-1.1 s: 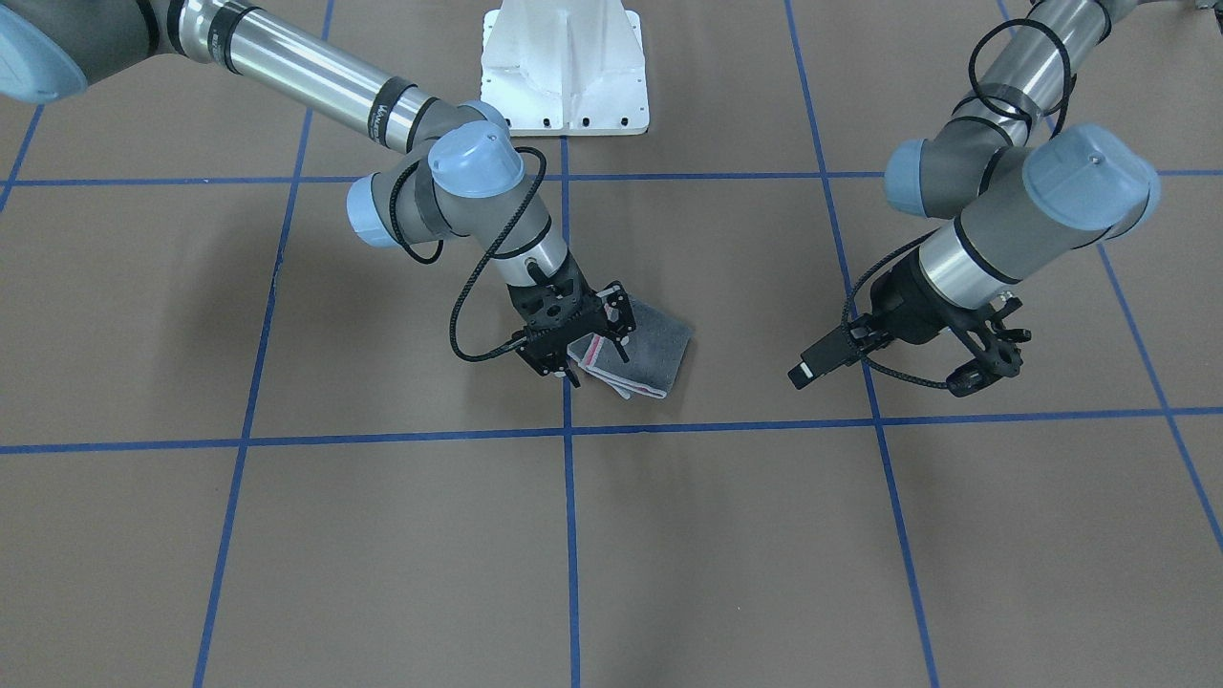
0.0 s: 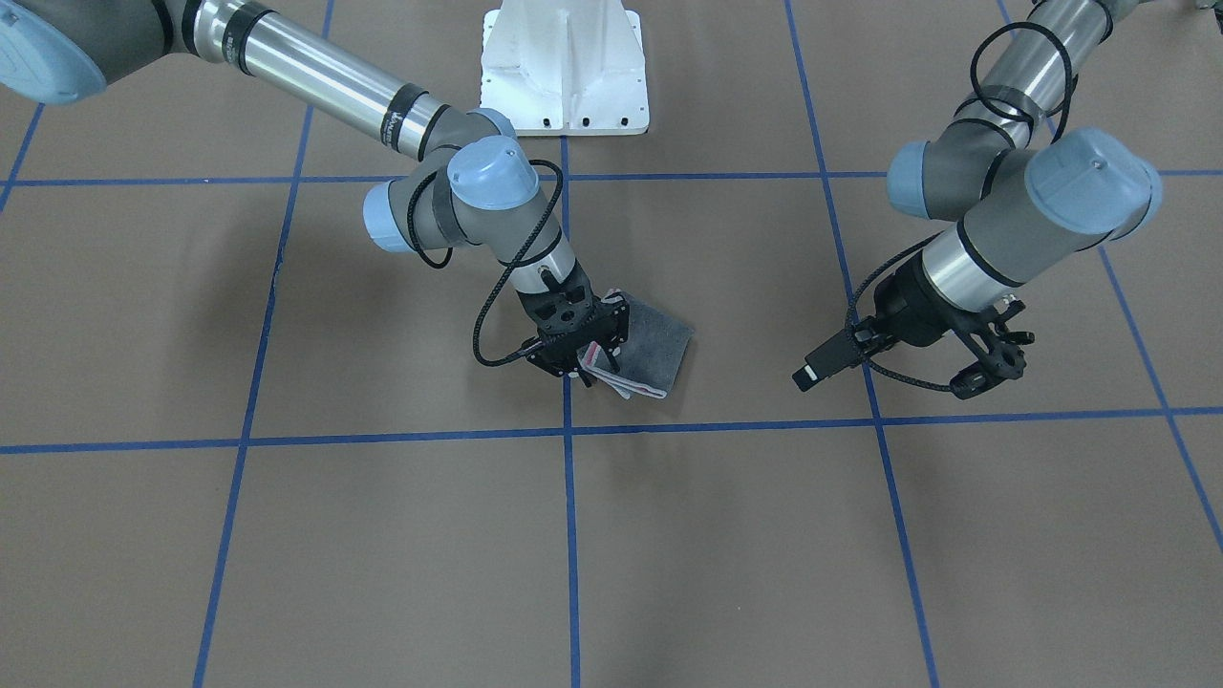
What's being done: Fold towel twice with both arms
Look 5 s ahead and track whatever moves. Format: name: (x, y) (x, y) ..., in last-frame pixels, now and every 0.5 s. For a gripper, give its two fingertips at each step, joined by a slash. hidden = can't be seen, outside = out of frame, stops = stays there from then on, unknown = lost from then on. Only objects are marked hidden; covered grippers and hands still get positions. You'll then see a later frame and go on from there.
robot's left gripper: (845, 364)/(800, 384) (845, 365)/(800, 385) (844, 365)/(799, 385) (841, 365)/(795, 385) (839, 365)/(793, 386) (838, 365)/(792, 385) (851, 369)/(805, 389) (983, 408)/(927, 419) (1197, 380)/(1125, 373) outside/(1205, 292) outside
robot's right gripper: (616, 371)/(590, 385) (602, 379)/(600, 381) (604, 382)/(603, 382) (591, 373)/(590, 373) (578, 362)/(578, 363) (596, 350)/(570, 364) (567, 354)/(499, 384) (321, 409)/(235, 434) (25, 408)/outside outside outside

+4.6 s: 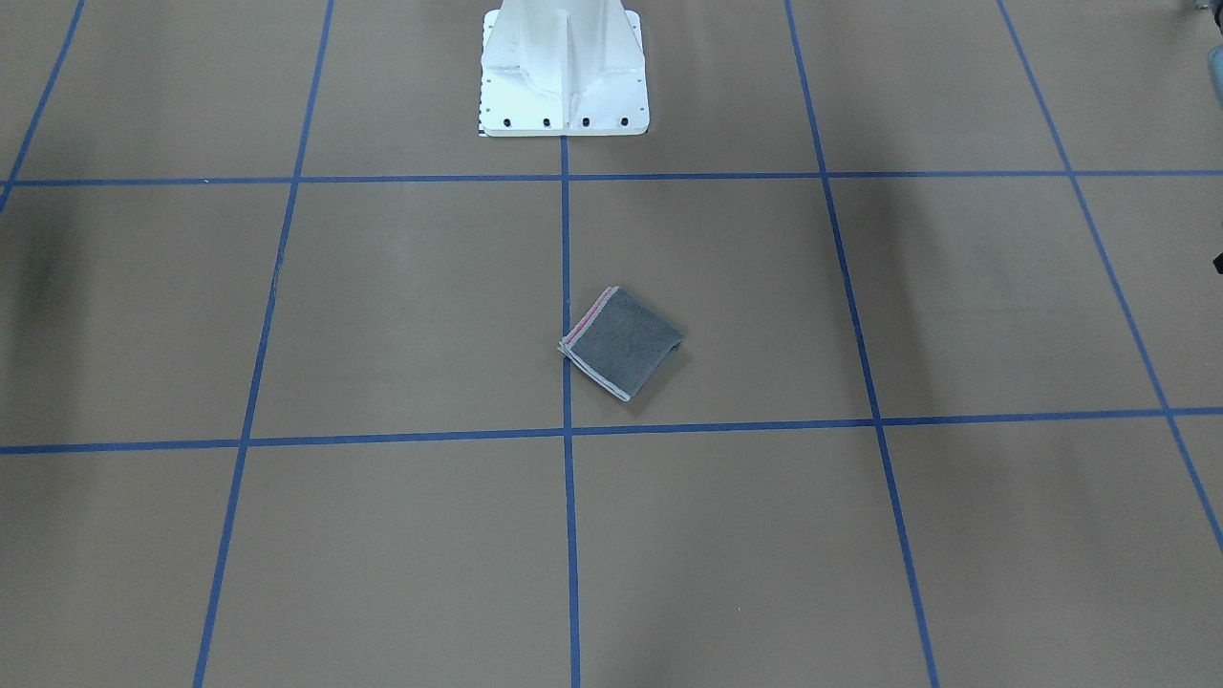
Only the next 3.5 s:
robot's left gripper: outside/(1215, 273) outside outside outside outside/(1210, 191) outside/(1221, 195) stops

